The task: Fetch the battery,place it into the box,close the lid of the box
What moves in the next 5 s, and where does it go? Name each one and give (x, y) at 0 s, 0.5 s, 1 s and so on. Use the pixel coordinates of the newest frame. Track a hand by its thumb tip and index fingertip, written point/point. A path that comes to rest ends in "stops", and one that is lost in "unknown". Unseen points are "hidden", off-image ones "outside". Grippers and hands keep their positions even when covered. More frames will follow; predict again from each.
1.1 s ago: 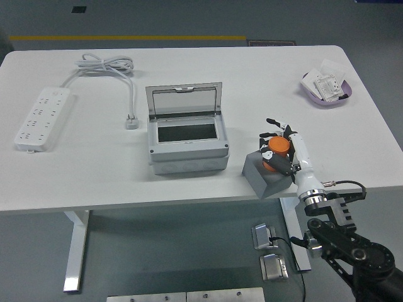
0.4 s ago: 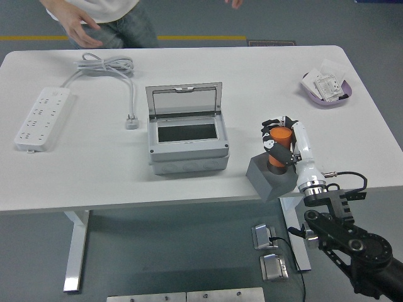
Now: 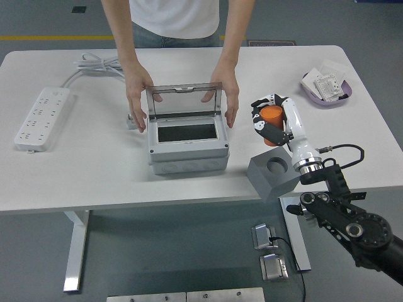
orange cylindrical battery: (273, 126) (219, 113) (199, 115) (198, 123) (188, 130) (169, 135) (173, 134) stops
transparent hinged box lid: (184, 100) (186, 101) (186, 101) (186, 101) (186, 101) (186, 101) (186, 101) (186, 101) (186, 103) (186, 108) (191, 131)
white and black robot hand: (255, 115)/(252, 105) (198, 109)/(192, 104) (179, 117)/(172, 109) (177, 124)/(171, 117) (160, 126)/(164, 103) (173, 99)/(181, 82) (165, 59)/(172, 43) (178, 65)/(187, 53) (178, 84)/(186, 73) (177, 96)/(183, 84) (171, 122)/(174, 108)
human hand on the left: (161, 100)/(144, 128) (162, 108)/(149, 130) stops
human hand on the right: (203, 101)/(229, 124) (207, 104)/(229, 123) (208, 105)/(228, 120) (208, 105)/(226, 117) (208, 105)/(226, 119) (208, 105)/(226, 123) (207, 106)/(226, 123) (207, 106)/(226, 123) (207, 106)/(226, 123) (208, 105)/(226, 123) (213, 102)/(228, 113)

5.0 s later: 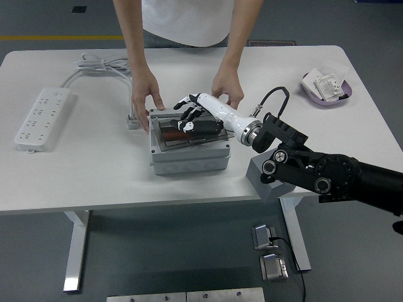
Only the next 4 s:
gray block with round socket: (274, 174) (274, 174) (274, 174) (274, 174) (274, 174) (274, 174) (273, 172) (270, 170) (266, 167)
white and black robot hand: (171, 122)/(174, 108) (187, 114)/(191, 100) (235, 106)/(242, 91) (288, 104)/(293, 91) (324, 140)/(316, 133) (312, 165)/(303, 160) (298, 169)/(292, 165) (294, 169)/(287, 165) (289, 167)/(281, 162)
human hand on the left: (162, 109)/(149, 130) (110, 21)/(108, 50) outside outside outside outside outside outside outside
human hand on the right: (213, 102)/(228, 113) (194, 75)/(215, 84) outside outside outside outside outside outside outside

